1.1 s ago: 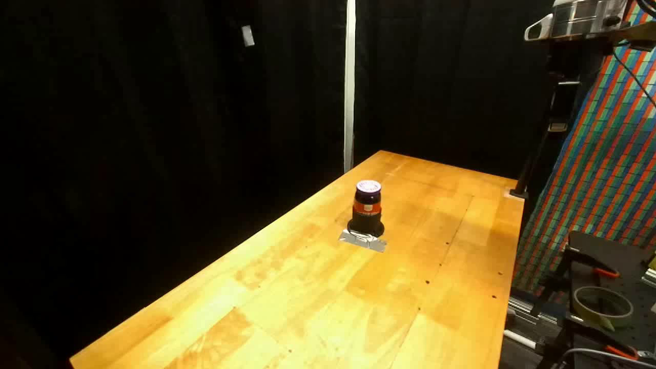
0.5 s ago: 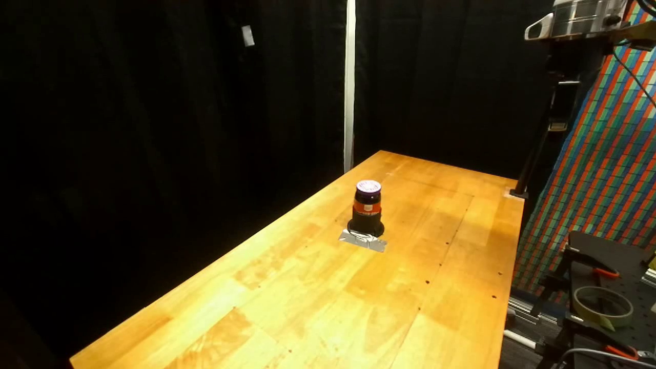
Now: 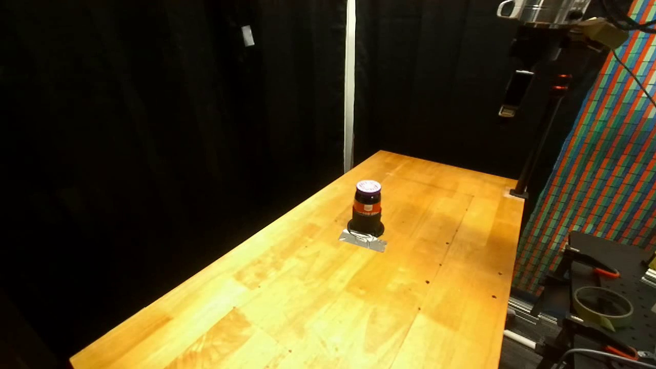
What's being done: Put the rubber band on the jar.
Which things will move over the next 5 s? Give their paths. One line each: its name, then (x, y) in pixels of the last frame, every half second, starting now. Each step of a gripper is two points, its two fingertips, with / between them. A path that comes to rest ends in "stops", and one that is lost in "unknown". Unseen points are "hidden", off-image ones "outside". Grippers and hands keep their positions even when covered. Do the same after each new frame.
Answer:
gripper: (506, 111)/(502, 125) (448, 118)/(443, 130) (401, 141)/(396, 153) (375, 164)/(366, 176) (367, 173)/(356, 185) (367, 180)/(356, 192) (367, 187)/(355, 199) (376, 189)/(364, 202) (379, 190)/(368, 204) (385, 188)/(375, 202) (398, 195)/(390, 208)

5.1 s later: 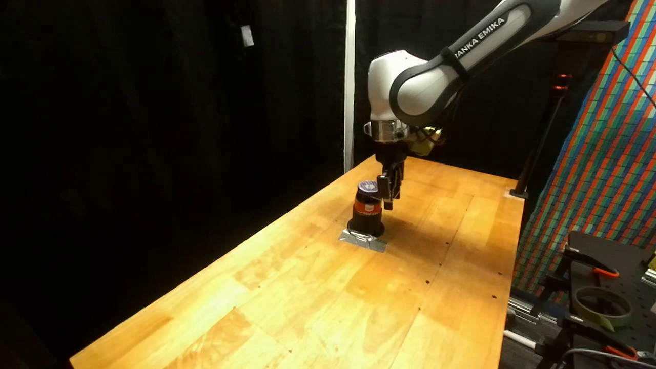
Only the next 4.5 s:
gripper: (396, 198)/(389, 208) (396, 207)/(394, 210) (394, 210)/(392, 212) (400, 211)/(399, 213) (400, 199)/(400, 202) (405, 202)/(405, 205) (395, 182)/(395, 185) (411, 199)/(411, 202) (439, 204)/(438, 206) (480, 220)/(480, 224)

